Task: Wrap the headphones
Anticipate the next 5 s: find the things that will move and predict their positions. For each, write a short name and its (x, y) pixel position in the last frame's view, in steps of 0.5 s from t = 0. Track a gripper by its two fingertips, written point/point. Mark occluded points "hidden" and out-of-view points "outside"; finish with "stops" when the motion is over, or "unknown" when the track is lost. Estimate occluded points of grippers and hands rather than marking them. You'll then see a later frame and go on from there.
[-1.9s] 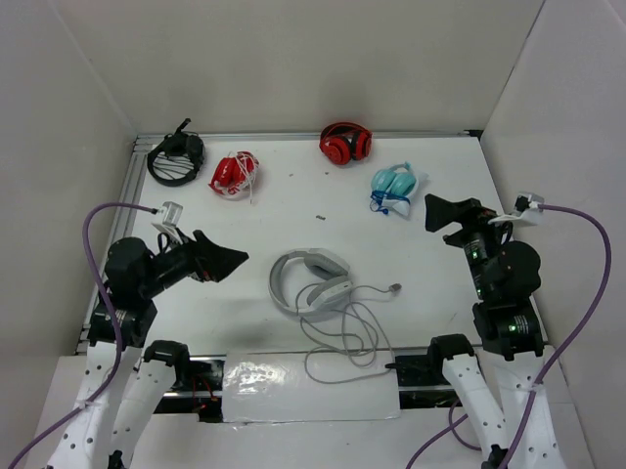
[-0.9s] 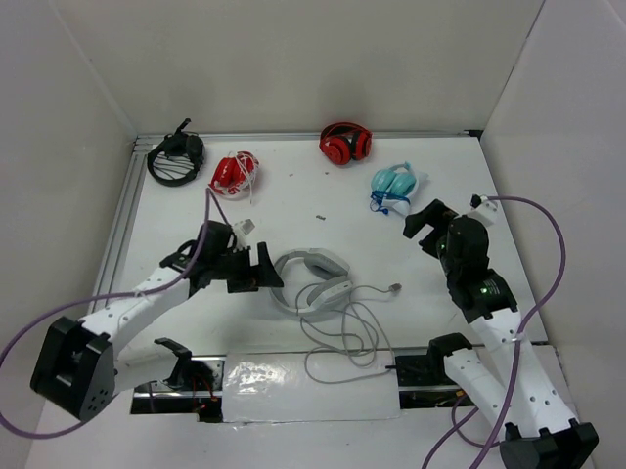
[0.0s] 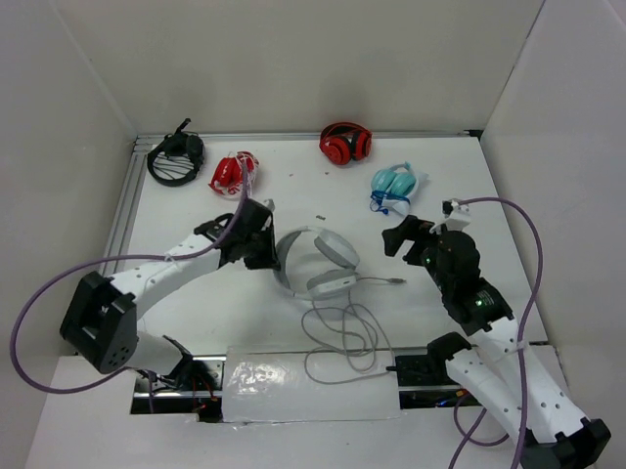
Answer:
white wired headphones: (317, 265) (311, 166) (304, 131) (304, 121) (308, 129) (311, 157) (314, 210) (331, 253) (329, 281) (326, 304) (330, 262)
robot's left gripper: (278, 266)/(278, 266) (263, 164)/(263, 164) (255, 123)/(255, 123) (256, 117)/(256, 117) (268, 127)/(268, 127) (264, 174)/(264, 174) (268, 209)/(268, 209) (294, 232)/(294, 232) (297, 251)/(297, 251) (304, 264)/(304, 264) (303, 210)/(303, 210)
robot's right gripper: (384, 231)/(415, 236) (358, 234)/(386, 222) (337, 241)/(360, 222) (308, 252)/(317, 245) (321, 254)/(321, 254) (322, 260)/(322, 260) (353, 233)/(353, 233) (362, 196)/(362, 196) (360, 174)/(360, 174) (331, 191)/(331, 191) (306, 221)/(312, 213)

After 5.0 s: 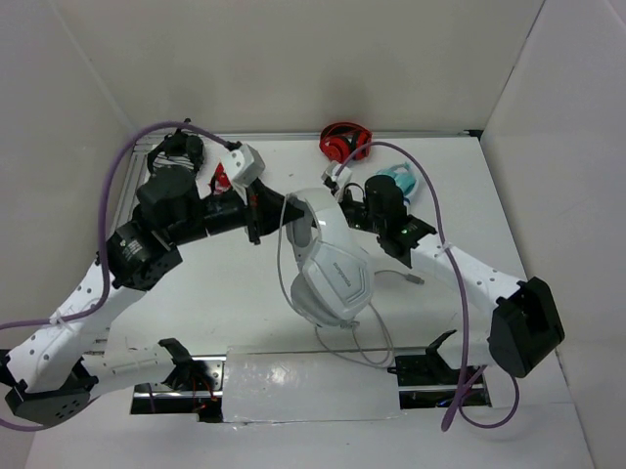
white wired headphones: (330, 261) (335, 237) (328, 256) (328, 273) (332, 281) (332, 286) (339, 247) (331, 169) (321, 167) (307, 175) (307, 197)
robot's left gripper: (303, 210)/(303, 210) (305, 180)/(305, 180) (290, 227)/(290, 227) (288, 232)/(288, 232) (298, 259)/(298, 259) (296, 263)/(296, 263) (300, 223)/(300, 223) (287, 169)/(287, 169) (272, 171)/(272, 171) (253, 177)/(253, 177) (263, 201)/(263, 201)
robot's right gripper: (306, 221)/(311, 213) (284, 228)/(284, 228) (381, 146)/(381, 146) (427, 141)/(427, 141) (415, 107)/(415, 107) (413, 126)/(413, 126) (363, 210)/(363, 210) (311, 261)/(311, 261) (292, 285)/(292, 285) (317, 245)/(317, 245) (340, 209)/(343, 210)

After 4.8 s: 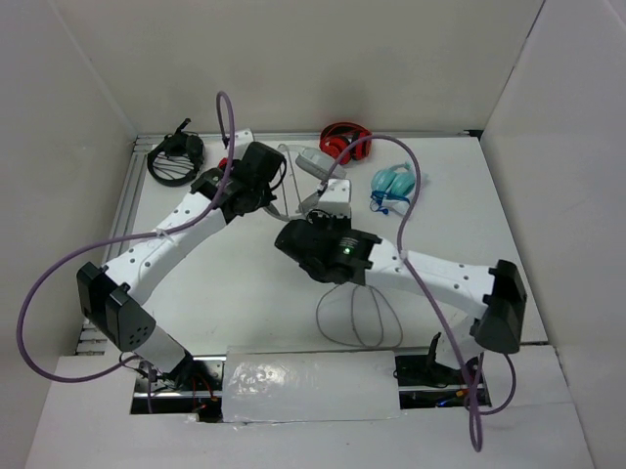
white wired headphones: (304, 183) (310, 220) (319, 253) (326, 272) (324, 288) (327, 276) (325, 251) (311, 221) (305, 206) (301, 239) (309, 250)
robot's left gripper: (258, 195)/(258, 195) (268, 220)/(268, 220) (277, 243)/(277, 243) (292, 248)/(292, 248) (294, 259)/(294, 259) (289, 224)/(289, 224) (285, 236)/(285, 236) (268, 214)/(268, 214) (260, 193)/(260, 193) (261, 234)/(261, 234) (264, 240)/(264, 240)
robot's right gripper: (341, 217)/(341, 217) (353, 198)/(361, 200) (388, 172)/(390, 173) (365, 193)/(365, 193) (336, 181)/(336, 181) (349, 184)/(349, 184) (374, 161)/(374, 161) (413, 171)/(413, 171) (413, 216)/(413, 216) (510, 172)/(510, 172) (534, 163)/(534, 163)

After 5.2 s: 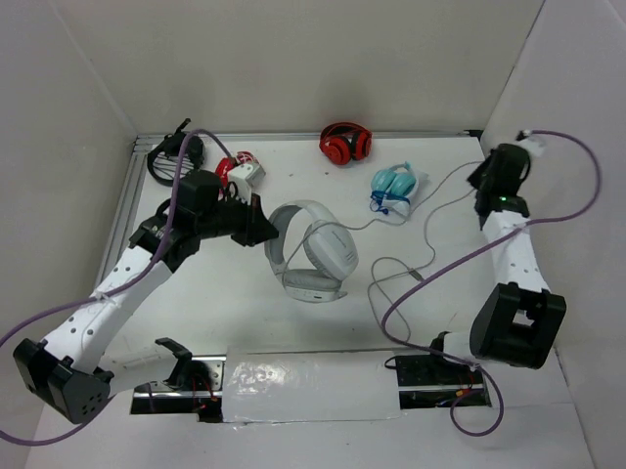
white wired headphones: (313, 252) (317, 182) (291, 124) (263, 131) (260, 150) (294, 182) (320, 212) (331, 234) (327, 228) (344, 189) (346, 155)
robot's left gripper: (277, 231)/(277, 231) (277, 180)/(277, 180) (253, 143)/(253, 143) (225, 156)/(225, 156) (220, 169)/(220, 169) (255, 188)/(255, 188) (270, 213)/(270, 213) (291, 220)/(291, 220) (282, 211)/(282, 211) (300, 165)/(300, 165) (292, 122)/(292, 122)
robot's right gripper: (480, 172)/(480, 172) (386, 225)/(386, 225) (356, 254)/(356, 254) (322, 288)/(322, 288) (317, 297)/(317, 297) (293, 221)/(293, 221) (365, 141)/(365, 141) (354, 164)/(354, 164) (358, 171)/(358, 171) (323, 190)/(325, 187) (296, 220)/(296, 220)

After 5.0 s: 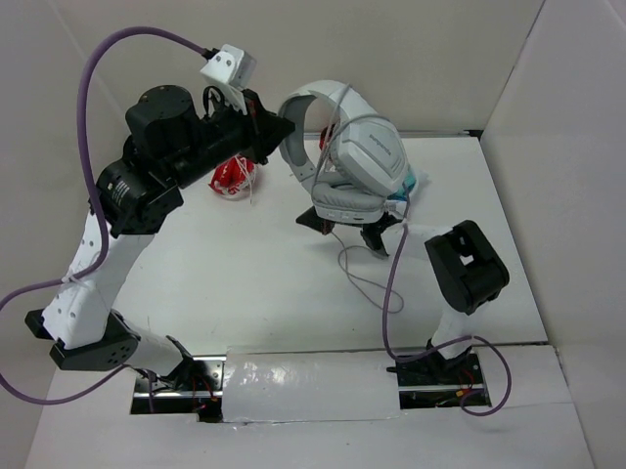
white wired headphones: (346, 154) (325, 116) (291, 119) (298, 192) (319, 238) (332, 255) (334, 246) (349, 213) (340, 159) (283, 134) (271, 181)
robot's left gripper: (292, 122)/(292, 122) (274, 114)/(274, 114) (249, 134)/(249, 134) (251, 197)/(251, 197) (273, 227)/(273, 227) (286, 237)/(286, 237) (293, 222)/(293, 222) (309, 162)/(309, 162) (292, 121)/(292, 121) (225, 141)/(225, 141) (233, 195)/(233, 195)
robot's right gripper: (296, 220)/(296, 220) (285, 280)/(285, 280) (286, 293)/(286, 293) (326, 239)/(326, 239) (358, 179)/(358, 179) (358, 180)/(358, 180) (344, 186)/(345, 186) (308, 204)/(309, 203) (290, 257)/(290, 257) (292, 284)/(292, 284) (322, 236)/(322, 236)

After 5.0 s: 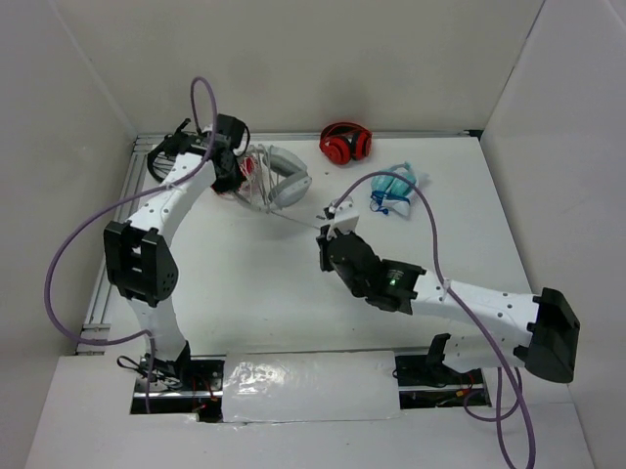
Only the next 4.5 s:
white wired headphones: (269, 179) (316, 223) (337, 237) (330, 237) (333, 238) (340, 231) (344, 222) (347, 203) (352, 187) (332, 161)
robot's left gripper: (231, 189)/(231, 189) (275, 224)/(275, 224) (298, 231)/(298, 231) (288, 222)/(288, 222) (294, 222)/(294, 222) (299, 206)/(299, 206) (300, 186)/(300, 186) (302, 175)/(302, 175) (300, 160)/(300, 160) (286, 154)/(286, 154)
robot's right gripper: (320, 240)/(320, 240) (347, 189)/(347, 189) (350, 188)/(350, 188) (341, 183)/(341, 183) (331, 185)/(332, 184) (335, 177)/(336, 176) (323, 197)/(323, 197) (306, 219)/(307, 219) (302, 236)/(303, 236) (291, 269)/(291, 269)

